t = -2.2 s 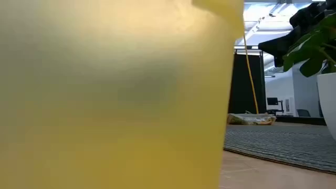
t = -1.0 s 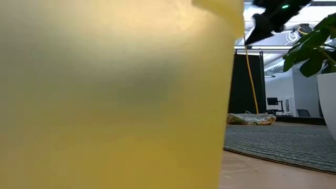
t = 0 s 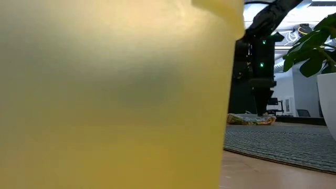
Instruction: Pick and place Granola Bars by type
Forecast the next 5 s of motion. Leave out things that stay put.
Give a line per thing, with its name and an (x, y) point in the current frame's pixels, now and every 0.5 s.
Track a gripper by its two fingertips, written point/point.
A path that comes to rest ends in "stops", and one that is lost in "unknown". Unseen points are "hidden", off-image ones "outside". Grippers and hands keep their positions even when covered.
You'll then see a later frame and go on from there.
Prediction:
blue granola bar: hidden hidden (248, 119) (248, 119) (248, 119) (248, 119) (248, 119) (248, 119) (248, 119) (244, 119) (239, 118)
orange and white granola bar: hidden hidden hidden (250, 119) (250, 119) (250, 119) (250, 119) (250, 119) (250, 119) (246, 118) (241, 118)
black robot gripper: (260, 116)/(246, 115) (260, 124)/(249, 121) (258, 122)/(251, 120) (214, 78)/(211, 79) (202, 70)/(199, 73) (191, 62)/(187, 67) (187, 60)/(184, 67) (216, 85)/(219, 88) (245, 110)/(254, 110) (242, 106)/(249, 106) (230, 95)/(235, 96)

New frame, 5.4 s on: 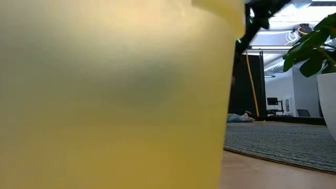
black robot gripper: (220, 87)/(224, 88) (189, 62)/(191, 64) (192, 71)/(189, 75) (221, 99)/(219, 99) (229, 110)/(227, 109) (232, 116)/(229, 114) (232, 117)/(229, 116) (231, 117)/(228, 116) (230, 120)/(229, 118) (232, 120)/(230, 118) (234, 116)/(234, 115)

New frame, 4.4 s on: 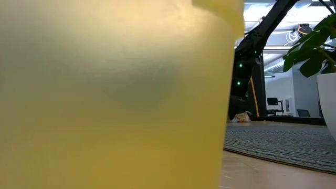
black robot gripper: (231, 120)/(229, 119) (234, 117)/(233, 116) (232, 121)/(232, 118) (224, 109)/(223, 108) (213, 94)/(212, 94) (204, 81)/(202, 82) (200, 79)/(197, 82) (225, 100)/(218, 99) (249, 113)/(228, 110) (248, 117)/(227, 113) (239, 118)/(225, 115)

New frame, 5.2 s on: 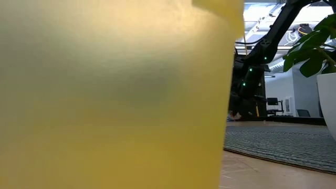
black robot gripper: (236, 119)/(225, 115) (230, 118)/(222, 115) (226, 116)/(220, 113) (230, 104)/(220, 101) (230, 104)/(217, 101) (221, 117)/(207, 115) (211, 120)/(203, 118) (209, 121)/(205, 119) (198, 96)/(196, 95) (182, 68)/(180, 69) (175, 60)/(172, 63)

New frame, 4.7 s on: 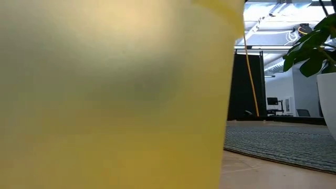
black robot gripper: (176, 60)/(174, 62) (175, 60)/(171, 64) (191, 61)/(188, 66) (221, 62)/(223, 66) (234, 63)/(235, 66) (247, 64)/(248, 67) stops

